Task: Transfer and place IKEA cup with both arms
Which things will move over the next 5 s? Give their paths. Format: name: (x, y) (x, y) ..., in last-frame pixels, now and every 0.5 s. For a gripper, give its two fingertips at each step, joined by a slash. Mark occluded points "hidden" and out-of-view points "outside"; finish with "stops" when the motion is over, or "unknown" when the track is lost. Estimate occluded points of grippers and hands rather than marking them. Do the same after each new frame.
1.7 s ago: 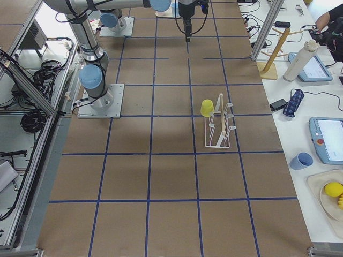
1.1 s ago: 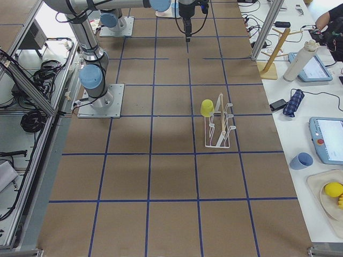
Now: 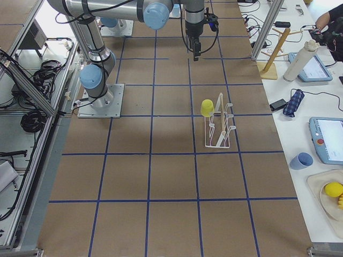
robot's right gripper: (193, 51)/(196, 62) (195, 74)/(199, 87) (204, 89)/(207, 103) (206, 92)/(209, 106) (205, 96)/(208, 109) (205, 97)/(209, 111) (206, 98)/(209, 112) (206, 99)/(209, 112) (206, 99)/(210, 112) stops

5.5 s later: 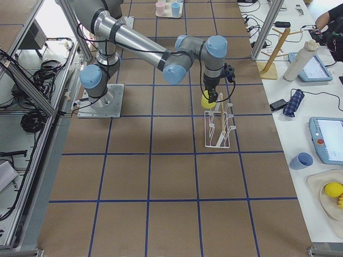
yellow plastic cup: (208, 100) (197, 80) (186, 60) (178, 44) hidden hidden hidden hidden hidden hidden hidden
robot's left gripper: outside outside outside outside outside (181, 3)/outside (178, 7)/outside (178, 9)/outside (177, 11)/outside (175, 10)/outside (176, 7)/(177, 4)
robot's right gripper: (208, 94)/(211, 103) (198, 75)/(201, 86) (187, 53)/(187, 65) (180, 34)/(178, 47) (180, 16)/(176, 29) (184, 4)/(178, 16) outside/(179, 10) outside/(177, 8) outside/(176, 7) stops

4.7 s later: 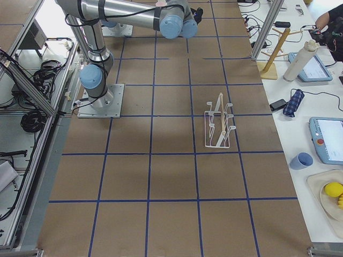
robot's left gripper: (175, 10)/(178, 1) (177, 6)/(177, 5) (177, 5)/(177, 5) (177, 4)/(177, 4) (178, 4)/(178, 3) (178, 6)/(178, 5) outside outside outside outside outside
robot's right gripper: outside/(176, 6) outside/(176, 6) outside/(175, 9) outside/(177, 10) (186, 1)/(181, 18) (184, 9)/(179, 27) (180, 24)/(176, 41) (181, 35)/(179, 49) (183, 36)/(183, 46) (187, 33)/(187, 43) (190, 32)/(190, 42)

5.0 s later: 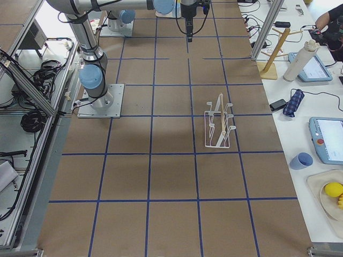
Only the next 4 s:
robot's left gripper: outside outside (180, 1)/(180, 1) outside/(180, 0) outside outside outside outside outside

